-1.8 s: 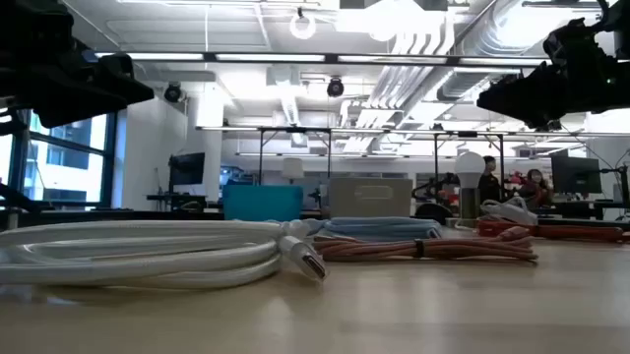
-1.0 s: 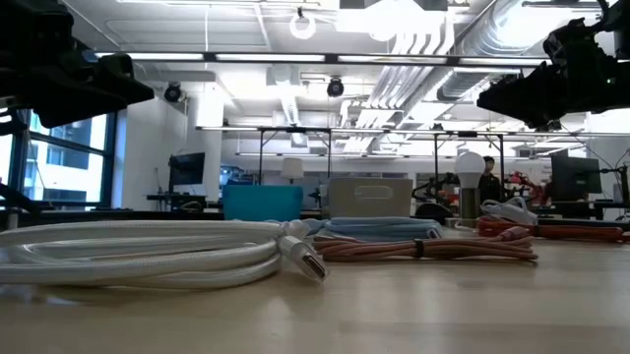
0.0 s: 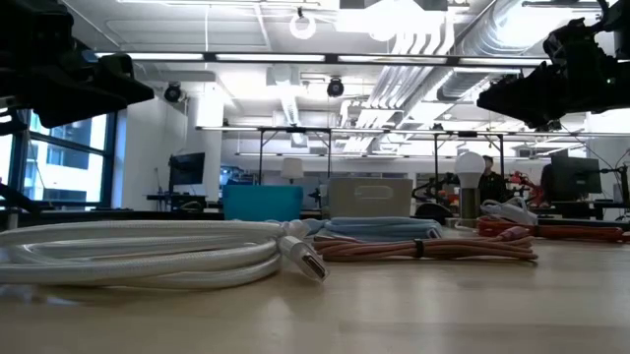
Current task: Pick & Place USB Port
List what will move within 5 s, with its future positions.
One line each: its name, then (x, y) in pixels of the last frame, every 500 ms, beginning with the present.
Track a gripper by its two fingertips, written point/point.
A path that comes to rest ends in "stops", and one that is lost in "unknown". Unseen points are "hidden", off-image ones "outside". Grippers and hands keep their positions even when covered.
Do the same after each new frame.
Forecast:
robot's left gripper: (150, 97)/(124, 107) (150, 97)/(124, 107) (150, 97)/(124, 107) (150, 97)/(124, 107) (155, 98)/(133, 107) (167, 95)/(154, 106) (168, 78)/(156, 90) (168, 94)/(156, 108) (168, 95)/(155, 109) (166, 102)/(153, 116) (165, 103)/(152, 117)
robot's right gripper: (481, 98)/(479, 103) (481, 98)/(479, 103) (481, 97)/(479, 103) (481, 100)/(479, 105) (482, 100)/(479, 106) (482, 102)/(479, 106) (476, 95)/(474, 98) (451, 77)/(450, 79) (440, 75)/(437, 75) (435, 99)/(429, 98) (414, 106)/(408, 105)

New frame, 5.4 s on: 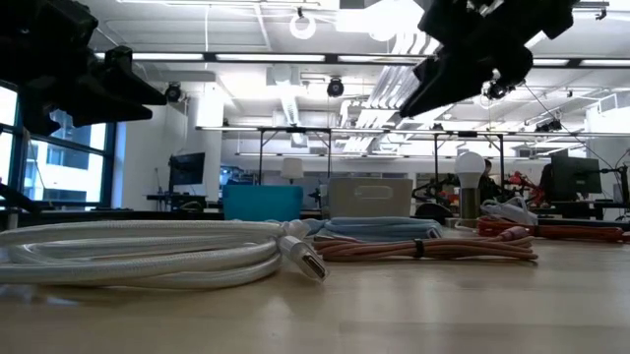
robot's left gripper: (165, 103)/(151, 117) (164, 104)/(150, 117) (162, 110)/(147, 123) (160, 112)/(144, 124) (160, 112)/(143, 124) (158, 116)/(141, 129) (156, 121)/(137, 134) (156, 121)/(137, 135) (154, 121)/(134, 134) stops
robot's right gripper: (410, 116)/(403, 117) (397, 150)/(392, 151) (389, 163)/(382, 158) (409, 155)/(397, 157) (403, 160)/(390, 165) (382, 198)/(371, 198) (392, 204)/(380, 205) (392, 203)/(381, 205) (387, 224)/(376, 225) (385, 224)/(376, 225) (373, 249)/(372, 249)

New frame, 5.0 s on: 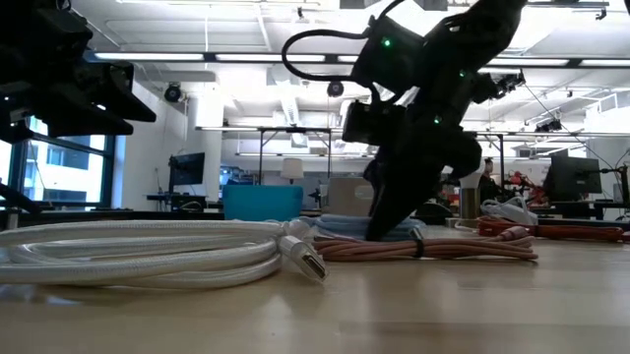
light blue coiled USB cable: (364, 228) (348, 162) (331, 96) (314, 65) (311, 57) (307, 48) (304, 30) (302, 15) stops
robot's left gripper: (153, 120)/(131, 133) (153, 121)/(132, 133) (167, 67)/(152, 72) (192, 53)/(181, 60) (200, 32)/(194, 27) (216, 39)/(206, 31) (254, 41)/(244, 38) (257, 11)/(247, 2) (277, 13)/(269, 1) outside outside
robot's right gripper: (373, 249)/(372, 249) (344, 204)/(343, 203) (333, 101)/(333, 101) (318, 71)/(318, 71) (319, 69)/(319, 68) (315, 59)/(314, 58) (313, 53)/(313, 52) (303, 28)/(302, 27) stops

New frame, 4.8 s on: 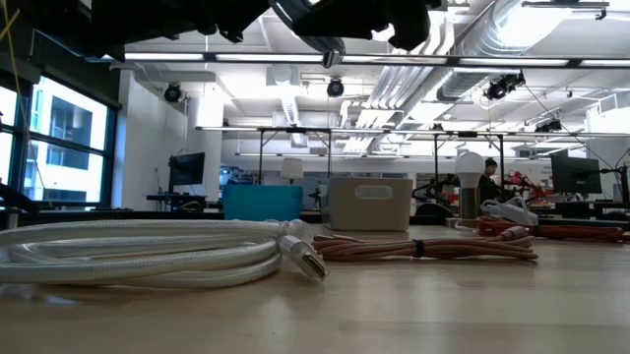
light blue coiled USB cable: (302, 14) (308, 16) (311, 19) (306, 36) (302, 52) (283, 74) (264, 104) (267, 143) (277, 166) (287, 184) (285, 189)
robot's left gripper: outside outside outside outside (284, 31)/(284, 31) (264, 65)/(263, 65) (248, 96)/(248, 96) (250, 138)/(250, 138) (254, 159)/(254, 159) (256, 155)/(255, 156) (253, 137)/(249, 137)
robot's right gripper: (299, 29)/(298, 27) (300, 31)/(299, 30) (301, 35)/(300, 33) (303, 30)/(307, 23) (328, 42)/(331, 30) (352, 81)/(350, 71) (356, 86)/(353, 76) (356, 86)/(354, 76) (356, 86)/(354, 77) (356, 86)/(354, 77) (377, 111)/(372, 100)

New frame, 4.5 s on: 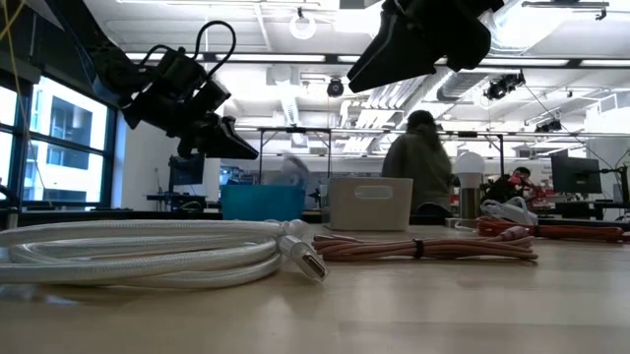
light blue coiled USB cable: (287, 184) (285, 189) (283, 195) stops
robot's left gripper: (256, 155)/(255, 156) (253, 137)/(249, 137) (246, 133)/(241, 134) (232, 120)/(225, 122) (205, 152)/(199, 151) (196, 162)/(176, 156) (191, 202)/(177, 191) (188, 206)/(177, 195) (187, 208)/(179, 197) (185, 234)/(175, 223) (192, 232)/(182, 219)
robot's right gripper: (356, 86)/(354, 77) (377, 111)/(372, 100) (432, 30)/(429, 32) (479, 28)/(467, 43) (474, 22)/(460, 36) (472, 36)/(456, 49) (471, 45)/(454, 57) (476, 44)/(457, 56) (477, 45)/(457, 57) stops

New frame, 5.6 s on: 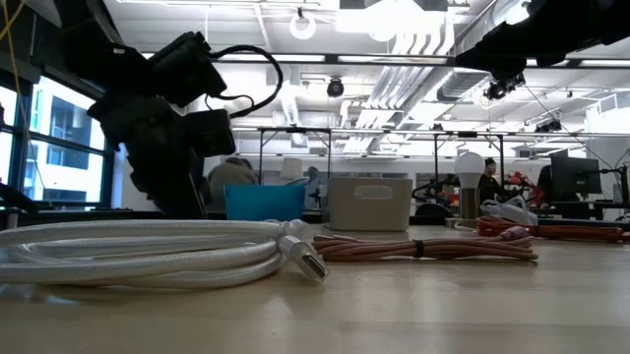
red bundled cable: hidden (209, 218) (262, 180) (291, 123) (324, 61) (334, 44) (337, 37) (339, 36) (340, 39) stops
robot's left gripper: (194, 248)/(190, 244) (217, 230)/(217, 230) (271, 171)/(271, 171) (293, 100)/(293, 100) (322, 49)/(322, 49) (334, 26)/(334, 26) (334, 25)/(334, 25) (334, 25)/(334, 25) (333, 25)/(333, 25) (336, 37)/(336, 37) (333, 37)/(326, 35)
robot's right gripper: (478, 49)/(458, 60) (479, 50)/(459, 62) (479, 50)/(459, 62) (475, 37)/(456, 51) (470, 16)/(452, 32) (448, 4)/(432, 16) (428, 5)/(415, 17) (417, 1)/(403, 16) outside/(362, 5) (363, 5)/(363, 5) (363, 15)/(362, 16)

